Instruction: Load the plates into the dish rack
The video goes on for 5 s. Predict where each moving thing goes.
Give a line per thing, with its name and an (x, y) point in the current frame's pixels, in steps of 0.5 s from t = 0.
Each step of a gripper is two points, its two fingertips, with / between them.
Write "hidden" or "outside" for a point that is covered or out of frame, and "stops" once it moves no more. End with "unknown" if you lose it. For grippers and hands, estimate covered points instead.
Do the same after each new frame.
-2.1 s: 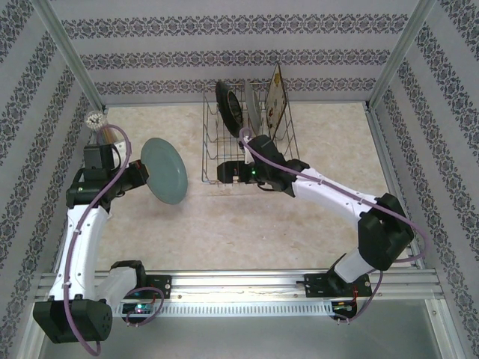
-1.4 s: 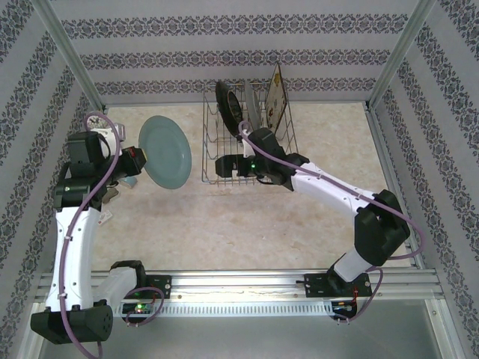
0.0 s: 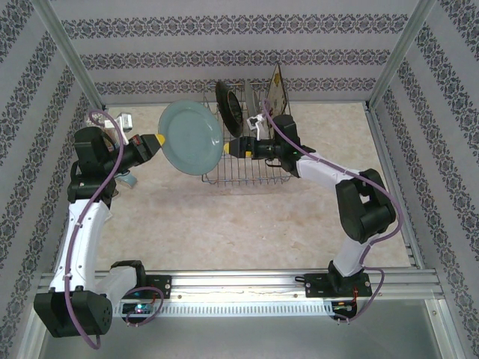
large teal plate: (191, 138) (192, 139) (193, 139) (194, 140) (194, 141) (195, 141) (198, 143) (203, 147) (207, 147) (211, 150) (214, 150)
robot's left gripper: (162, 138)/(162, 138) (164, 139)/(165, 139) (164, 137)/(165, 137) (165, 137)/(165, 137) (166, 139)/(167, 139) (167, 137)/(167, 137) (170, 139)/(170, 139) (173, 142)/(173, 142) (175, 146)/(175, 146) (179, 152)/(181, 150) (183, 154)/(187, 151)
robot's right gripper: (225, 148)/(235, 149) (221, 140)/(230, 142) (220, 142)/(228, 144) (216, 142)/(223, 145) (214, 143)/(220, 146) (214, 142)/(218, 145) (220, 144)/(223, 146) (229, 147)/(230, 148) (234, 147)/(234, 148) (240, 148)/(240, 148) (242, 146)/(242, 146)

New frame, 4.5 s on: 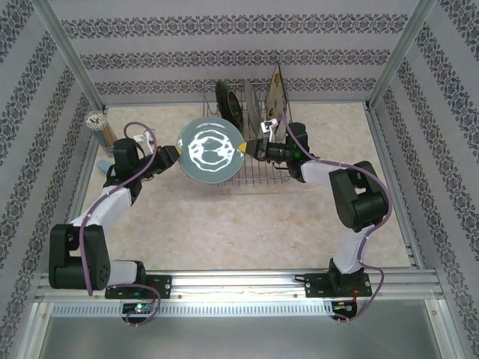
large teal plate: (211, 150) (214, 150) (215, 151) (222, 147) (234, 142) (244, 144) (248, 144) (245, 141) (244, 139) (239, 145) (234, 145)
robot's left gripper: (179, 151)/(181, 150) (183, 154)/(187, 151) (184, 156)/(192, 151) stops
robot's right gripper: (240, 148)/(240, 148) (242, 146)/(242, 146) (243, 146)/(243, 146) (250, 140)/(250, 140) (263, 135)/(263, 135) (271, 138)/(271, 138) (274, 137)/(274, 137) (269, 131)/(269, 131) (263, 129)/(263, 129) (254, 135)/(254, 135) (245, 134)/(245, 134)

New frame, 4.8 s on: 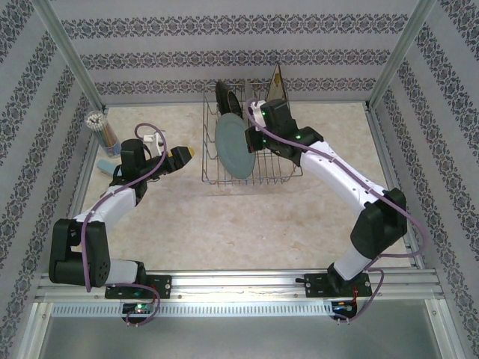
large teal plate: (235, 146) (231, 143) (224, 138) (219, 135) (217, 127) (215, 123) (214, 120) (213, 117) (212, 115) (212, 112) (213, 110)
robot's right gripper: (248, 135)/(248, 135) (241, 132)/(241, 132) (231, 129)/(232, 129) (225, 126)/(225, 126) (221, 120)/(221, 120) (217, 116)/(217, 116) (217, 113)/(217, 113) (213, 107)/(214, 107) stops

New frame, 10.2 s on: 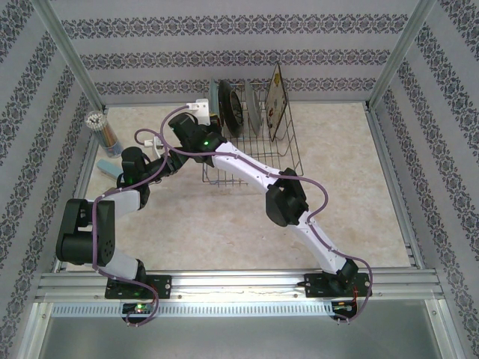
robot's left gripper: (188, 156)/(192, 151) (186, 153)/(191, 149) (185, 154)/(190, 149) (186, 155)/(190, 151) (185, 154)/(190, 150) (183, 156)/(189, 151) (175, 153)/(188, 147) (159, 148)/(179, 143) (142, 155)/(166, 149) (131, 164)/(158, 159) (129, 171)/(156, 167)
robot's right gripper: (214, 117)/(214, 117) (213, 110)/(213, 110) (216, 108)/(216, 108) (214, 109)/(214, 109) (211, 111)/(217, 110) (206, 90)/(216, 90) (218, 86)/(242, 86) (277, 103)/(308, 110) (315, 131)/(344, 141) (333, 150)/(361, 160) (318, 161)/(346, 163)

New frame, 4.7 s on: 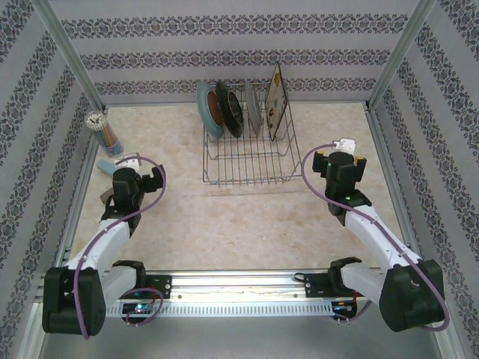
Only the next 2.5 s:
robot's right gripper: (325, 153)/(354, 158) (315, 165)/(342, 166) (311, 162)/(338, 162) (313, 161)/(338, 161) (307, 162)/(332, 161) (307, 162)/(331, 161)

